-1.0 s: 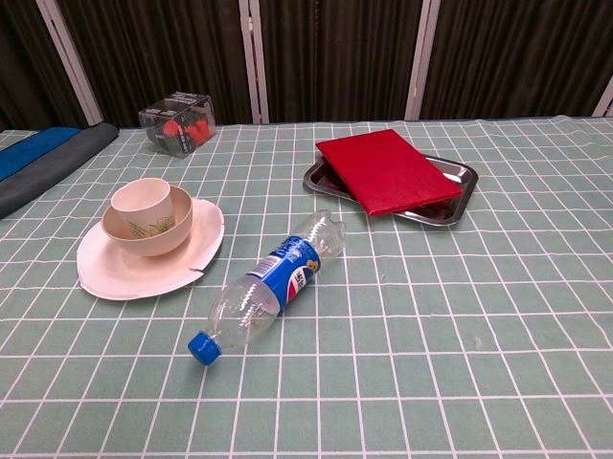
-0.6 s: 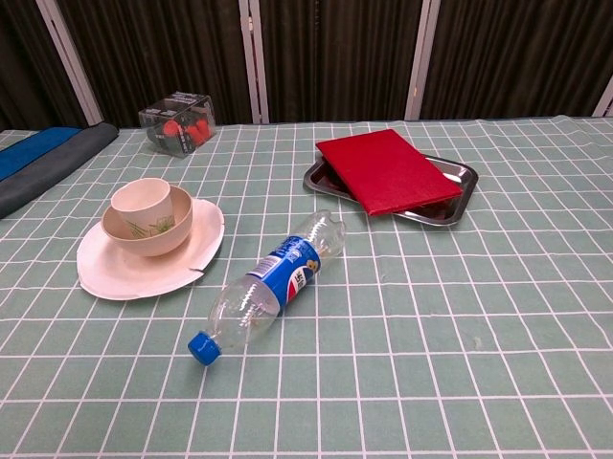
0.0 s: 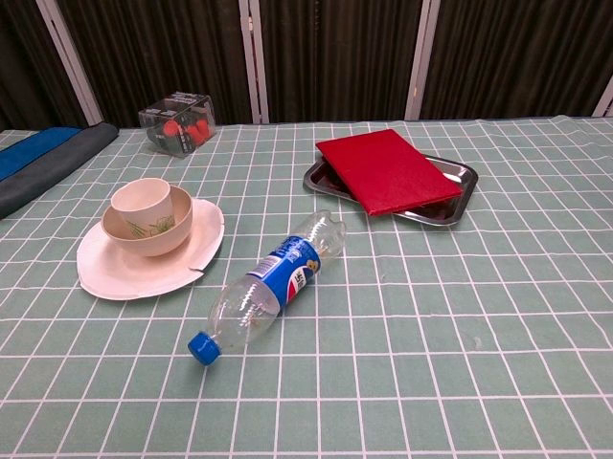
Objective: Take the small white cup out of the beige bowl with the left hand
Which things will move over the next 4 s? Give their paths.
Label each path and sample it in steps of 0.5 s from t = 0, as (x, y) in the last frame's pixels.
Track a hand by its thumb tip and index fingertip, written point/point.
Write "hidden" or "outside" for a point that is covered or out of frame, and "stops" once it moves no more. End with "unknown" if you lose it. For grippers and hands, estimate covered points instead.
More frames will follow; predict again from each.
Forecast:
small white cup with green flower print: (146, 210) (146, 210) (146, 210) (146, 205) (143, 190) (117, 218) (129, 282) (140, 287) (141, 293)
left robot hand: outside (37, 210)/(45, 171) (105, 220)/(111, 193) (120, 214)/(123, 201) (120, 204)/(122, 196) (83, 237)/(85, 231) (97, 299)/(101, 295) (108, 305)/(112, 302) (105, 315)/(144, 269)

